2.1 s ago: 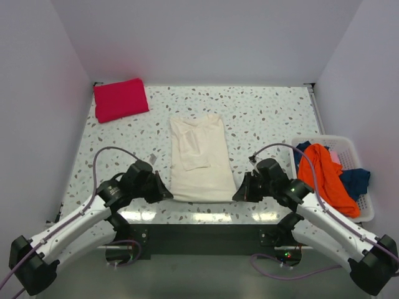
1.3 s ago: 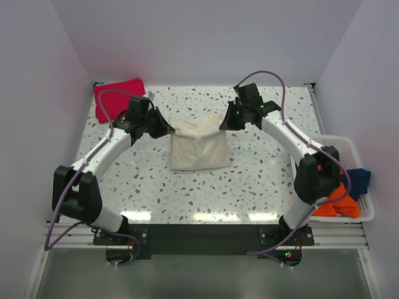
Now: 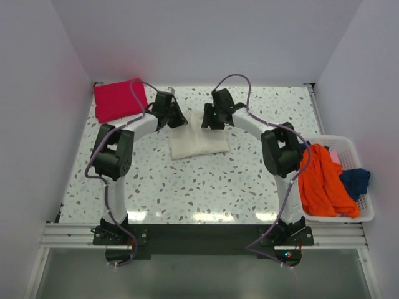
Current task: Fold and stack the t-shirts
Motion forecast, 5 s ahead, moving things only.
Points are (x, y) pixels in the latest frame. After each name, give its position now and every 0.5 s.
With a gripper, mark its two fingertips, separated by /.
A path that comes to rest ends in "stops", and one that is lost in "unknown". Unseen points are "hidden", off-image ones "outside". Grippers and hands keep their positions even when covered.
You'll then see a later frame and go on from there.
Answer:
cream t-shirt: (198, 134) (201, 152) (205, 180) (205, 180) (205, 181) (205, 181) (206, 181) (206, 178) (206, 174) stops
robot's left gripper: (186, 122)/(187, 122) (186, 148)/(186, 148) (179, 172)/(181, 172) (170, 157)/(176, 156) (172, 159)/(178, 158) (174, 158)/(179, 157) (175, 157)/(176, 157) (173, 154)/(173, 154) (167, 147)/(177, 144) (198, 168)/(200, 168) (203, 192)/(205, 193)
robot's right gripper: (203, 126)/(212, 127) (212, 146)/(220, 147) (220, 182)/(229, 183) (227, 158)/(235, 160) (227, 158)/(234, 160) (225, 154)/(232, 155) (228, 154)/(228, 154) (232, 147)/(232, 147) (231, 144)/(240, 145) (230, 160)/(234, 161) (233, 172)/(236, 173)

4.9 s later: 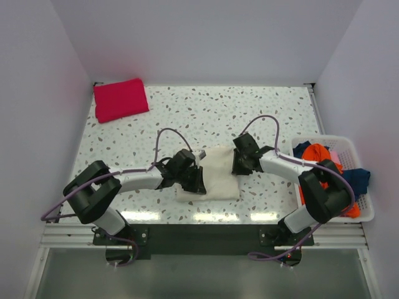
cream t-shirt: (206, 174) (206, 174) (206, 174) (206, 174) (203, 167) (195, 154) (188, 140) (176, 115) (160, 101) (152, 100) (148, 102)
robot's left gripper: (204, 192)/(206, 192) (194, 180)/(201, 180) (167, 172)/(179, 167) (169, 181)/(181, 177) (178, 177)/(187, 174) (177, 163)/(177, 163) (168, 133)/(168, 133) (158, 103)/(158, 103) (144, 93)/(144, 93) (135, 100)/(135, 100) (131, 105)/(131, 105)
robot's right gripper: (233, 172)/(236, 173) (230, 168)/(236, 168) (217, 188)/(223, 187) (221, 192)/(226, 192) (221, 192)/(226, 192) (219, 183)/(226, 182) (221, 178)/(228, 177) (223, 177)/(230, 175) (218, 177)/(225, 176) (215, 178)/(221, 177) (213, 178)/(219, 177)

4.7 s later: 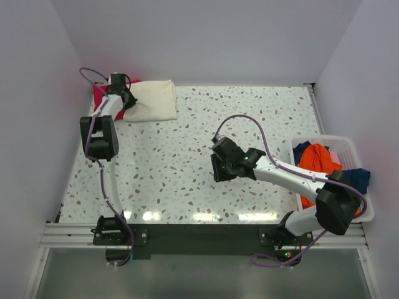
cream t-shirt: (150, 101) (147, 102) (147, 103) (143, 100) (136, 96) (128, 92) (122, 92) (119, 92) (116, 96) (115, 101) (115, 101)
robot's left gripper: (133, 105)/(133, 105) (129, 106)/(129, 106) (129, 106)/(129, 106) (127, 101)/(127, 101) (122, 85)/(122, 85) (113, 82)/(113, 82) (107, 83)/(107, 83) (104, 81)/(104, 81) (98, 87)/(99, 87) (88, 100)/(101, 89) (104, 102)/(120, 92)

